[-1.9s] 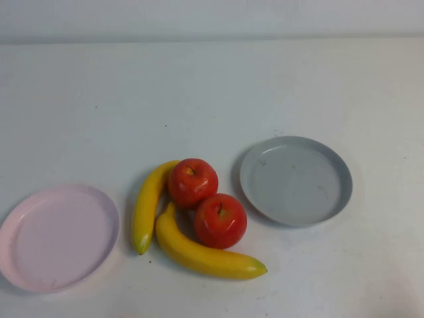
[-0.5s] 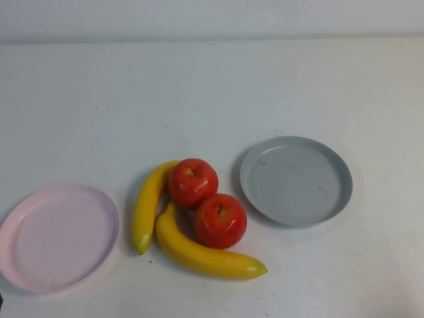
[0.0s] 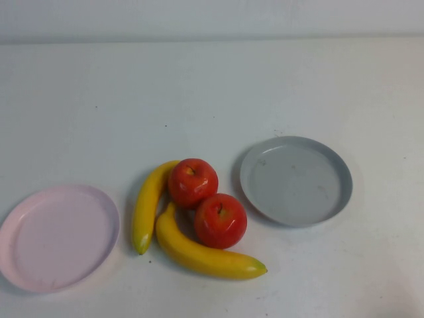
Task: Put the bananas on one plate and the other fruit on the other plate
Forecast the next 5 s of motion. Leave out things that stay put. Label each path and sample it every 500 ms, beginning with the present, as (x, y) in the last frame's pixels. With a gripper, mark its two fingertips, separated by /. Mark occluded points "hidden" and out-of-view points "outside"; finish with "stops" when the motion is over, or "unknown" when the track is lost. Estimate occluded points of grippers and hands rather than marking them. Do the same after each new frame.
red apple: (221, 221) (221, 221) (221, 221) (221, 221) (221, 221) (221, 221) (221, 221) (222, 222) (222, 223) (196, 204) (114, 196)
robot's left gripper: outside (13, 245)/(13, 245) (141, 181)/(141, 181) (211, 187)/(236, 219) (223, 178)/(236, 223) (226, 189)/(239, 231) (224, 191)/(237, 232) (226, 196)/(239, 237) (226, 199)/(239, 233) (229, 169)/(248, 204) (79, 160)/(117, 175)

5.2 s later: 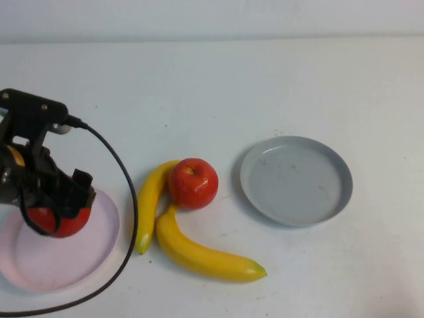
red apple: (59, 208) (50, 229) (50, 229) (51, 230) (51, 232) (52, 234) (53, 233) (53, 233) (44, 232) (31, 236) (22, 245)
red apple: (193, 184) (193, 184) (193, 184) (192, 183) (192, 183) (191, 182) (189, 180) (122, 202) (95, 208) (85, 217) (82, 227)
robot's left gripper: (45, 179)/(85, 193) (30, 203)/(73, 211) (33, 165)/(81, 175) (153, 155)/(187, 183) (179, 146)/(211, 173) (183, 159)/(212, 187) (185, 158)/(210, 183) (112, 173)/(146, 191) (87, 184)/(121, 201) (73, 185)/(109, 200) (68, 186)/(108, 201)

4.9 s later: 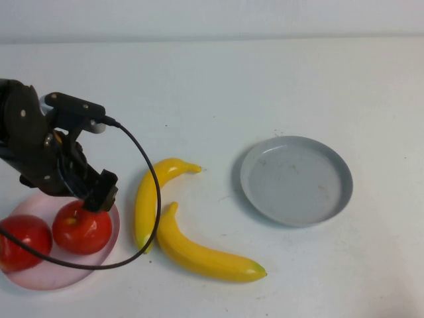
red apple: (22, 243) (24, 254) (24, 254) (25, 255) (25, 255) (21, 250) stops
red apple: (82, 227) (83, 225) (90, 221) (91, 222) (86, 224) stops
robot's left gripper: (69, 186)/(108, 202) (55, 142)/(58, 143) outside outside outside outside stops

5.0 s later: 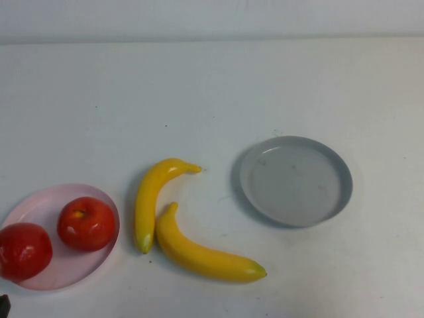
yellow banana: (202, 256) (203, 257) (203, 257) (203, 258) (203, 237) (259, 206) (314, 179) (311, 180) stops
yellow banana: (152, 195) (152, 195) (152, 195) (152, 195) (151, 195) (151, 195) (151, 195) (151, 195) (151, 194) (153, 190) (161, 187)
robot's right gripper: outside (358, 229)/(358, 229) (210, 270)/(220, 247) (196, 279)/(203, 251) (197, 269)/(203, 248) (283, 170)/(302, 163) (294, 181)/(320, 176) (195, 168)/(225, 162) (141, 193)/(170, 189) (133, 186)/(162, 184) (139, 201)/(167, 197)

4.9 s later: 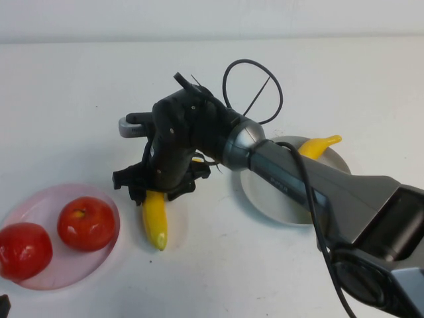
yellow banana: (158, 192) (176, 168) (268, 145) (271, 170) (278, 173) stops
robot's right gripper: (138, 200)/(167, 196) (160, 178)/(180, 176) (250, 156)/(271, 155) (257, 165)/(290, 163) (289, 147)/(292, 146) (391, 168)/(391, 168) (416, 200)/(416, 200) outside outside outside outside

